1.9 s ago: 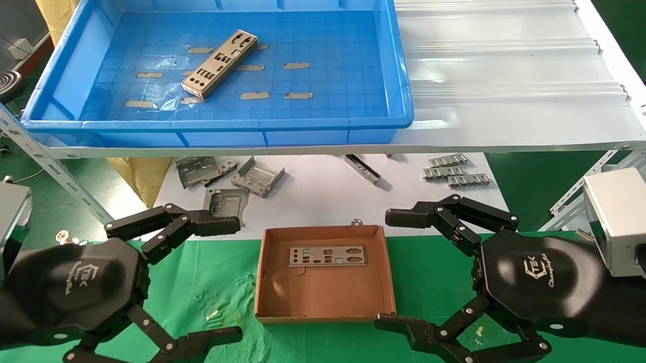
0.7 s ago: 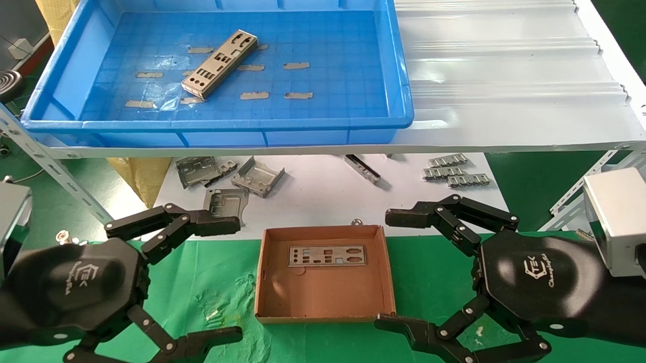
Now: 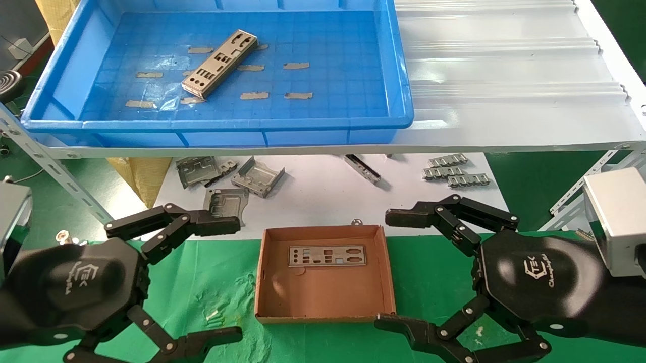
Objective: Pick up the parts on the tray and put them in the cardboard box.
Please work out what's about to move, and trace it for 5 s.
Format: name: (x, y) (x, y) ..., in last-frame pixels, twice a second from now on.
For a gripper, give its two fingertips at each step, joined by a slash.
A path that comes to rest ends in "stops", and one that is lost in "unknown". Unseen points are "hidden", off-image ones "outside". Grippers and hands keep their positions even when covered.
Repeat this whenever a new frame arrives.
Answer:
robot's left gripper: (228, 318)/(228, 230) (228, 318)/(228, 230) (228, 318)/(228, 230) (228, 318)/(228, 230) (228, 318)/(228, 230) (228, 318)/(228, 230) (228, 318)/(228, 230) (229, 310)/(229, 222) (255, 160)/(239, 100) (255, 48)/(224, 16) (245, 48)/(212, 23)
robot's right gripper: (381, 324)/(386, 219) (377, 317)/(382, 222) (367, 297)/(372, 235) (363, 273)/(364, 254) (363, 266)/(363, 261) (363, 266)/(363, 261) (363, 266)/(363, 261) (363, 266)/(363, 261) (363, 266)/(363, 261) (363, 267)/(363, 260) (363, 278)/(365, 250)

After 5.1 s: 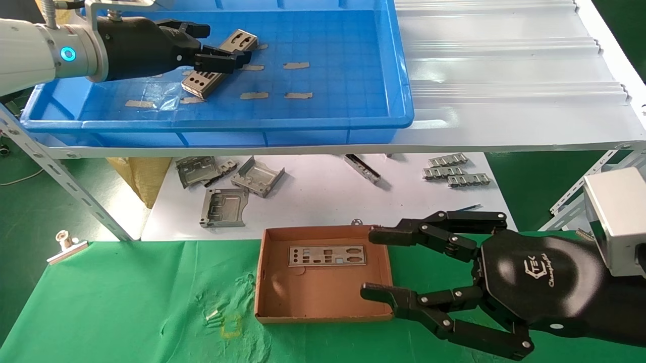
metal I/O shield plate: (220, 64) (220, 64) (221, 64) (219, 52) (216, 56) (215, 59) (215, 59) (215, 59) (211, 57) stops
metal I/O shield plate: (221, 66) (221, 66) (221, 66) (219, 56) (217, 59) (216, 61) (216, 61) (216, 61) (212, 60) stops
robot's left gripper: (245, 49)/(212, 25) (244, 51)/(214, 30) (242, 51)/(222, 36) (237, 40)/(223, 30) (235, 44)/(222, 35) (236, 42)/(220, 31) (237, 44)/(211, 26) (236, 44)/(211, 28) (232, 41)/(220, 33) (229, 30)/(224, 27) (222, 26)/(210, 19)
robot's right gripper: (364, 283)/(367, 246) (372, 307)/(377, 228) (380, 322)/(385, 220) stops

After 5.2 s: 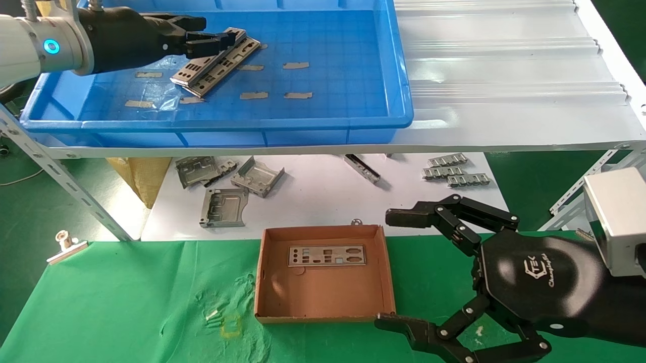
metal I/O shield plate: (208, 55) (208, 55) (208, 56) (210, 56) (229, 59) (247, 62) (270, 96) (298, 176) (326, 257) (331, 265) (326, 260)
robot's left gripper: (224, 31)/(207, 21) (231, 40)/(202, 26) (232, 42)/(205, 31) (229, 41)/(214, 35) (229, 30)/(215, 23) (246, 18)/(233, 10) (294, 66)/(287, 49) (312, 176)/(309, 156) (340, 266)/(339, 249) (346, 267)/(345, 251) (343, 267)/(341, 246)

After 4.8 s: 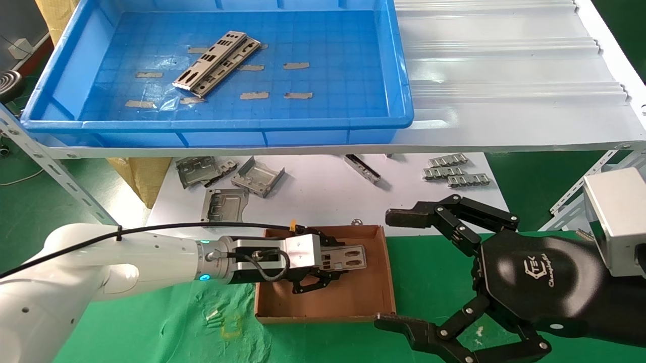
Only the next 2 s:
robot's left gripper: (343, 267)/(342, 249) (349, 272)/(343, 242) (351, 281)/(341, 235) (337, 269)/(325, 221) (307, 251)/(293, 201)

